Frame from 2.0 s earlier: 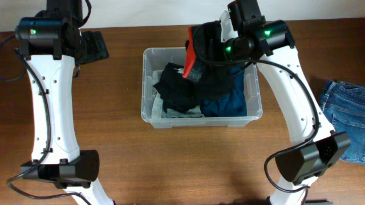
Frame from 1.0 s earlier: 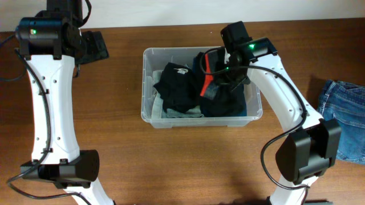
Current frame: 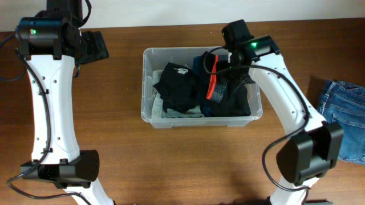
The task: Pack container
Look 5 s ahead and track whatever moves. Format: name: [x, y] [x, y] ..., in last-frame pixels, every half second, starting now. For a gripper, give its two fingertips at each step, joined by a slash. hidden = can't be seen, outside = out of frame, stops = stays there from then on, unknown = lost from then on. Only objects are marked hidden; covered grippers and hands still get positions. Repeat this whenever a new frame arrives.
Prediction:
robot's right gripper: [221, 78]/[241, 77] [232, 75]/[233, 75] [225, 88]/[225, 88] [228, 87]/[228, 87] [240, 62]/[240, 62] [233, 81]/[233, 81] [235, 72]/[235, 72] [226, 76]/[226, 76] [211, 106]/[211, 106] [218, 96]/[218, 96] [220, 96]/[225, 95]

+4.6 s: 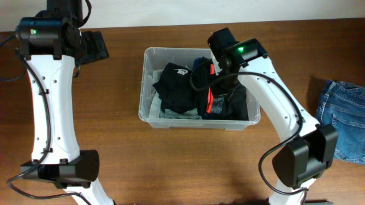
robot's right gripper: [220, 93]/[221, 93] [218, 100]/[226, 99] [220, 88]/[236, 85] [305, 75]/[336, 93] [360, 116]/outside [344, 143]/[347, 171] [340, 139]/[343, 166] [350, 142]/[352, 170] [353, 141]/[356, 168] [354, 138]/[356, 165] [352, 145]/[353, 158]

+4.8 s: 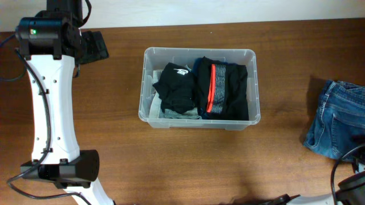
folded blue jeans: [344, 121] [343, 115] [342, 109] [338, 97] [329, 74] [291, 48] [237, 38] [193, 53] [174, 63] [176, 69] [169, 67]
robot's right gripper: [353, 141]/[355, 160] [352, 147]/[352, 153] [350, 142]/[350, 142] [353, 106]/[353, 107] [339, 74]/[339, 74] [306, 33]/[306, 33] [240, 32]/[240, 32] [198, 48]/[198, 48] [188, 56]/[188, 56] [184, 59]/[184, 59] [182, 59]/[182, 59]

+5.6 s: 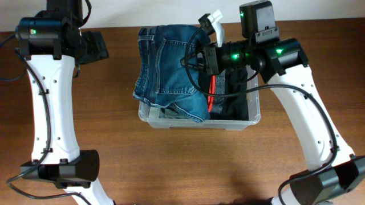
folded blue jeans: [173, 71] [170, 74] [170, 76] [176, 78] [184, 79] [193, 80] [195, 81] stops
robot's right gripper: [182, 60]/[182, 60] [177, 64]/[177, 64] [180, 65]/[180, 65] [195, 68]/[195, 67] [202, 70]/[202, 70] [219, 71]/[219, 71] [222, 77]/[229, 76] [232, 76]/[243, 73] [218, 62]/[218, 62] [202, 84]/[202, 84] [203, 84]/[203, 84]

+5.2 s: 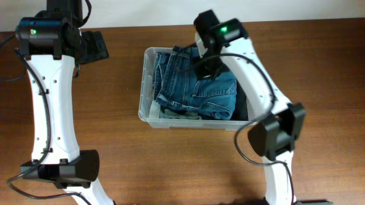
robot's right gripper: [204, 77]/[204, 77] [215, 87]/[215, 87] [218, 101]/[219, 101] [213, 70]/[214, 70] [185, 72]/[185, 72] [181, 83]/[184, 82] [217, 61]/[220, 60] [341, 179]/[352, 169] outside outside outside

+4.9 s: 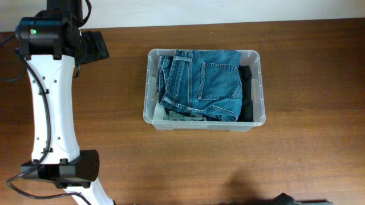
robot's right gripper: outside outside/[349, 188] [231, 157]/[254, 127] [217, 151]/[238, 127] [210, 151]/[228, 130] [214, 148]/[235, 134] [217, 145]/[241, 131] [218, 144]/[242, 131] [262, 124]/[290, 126] stops

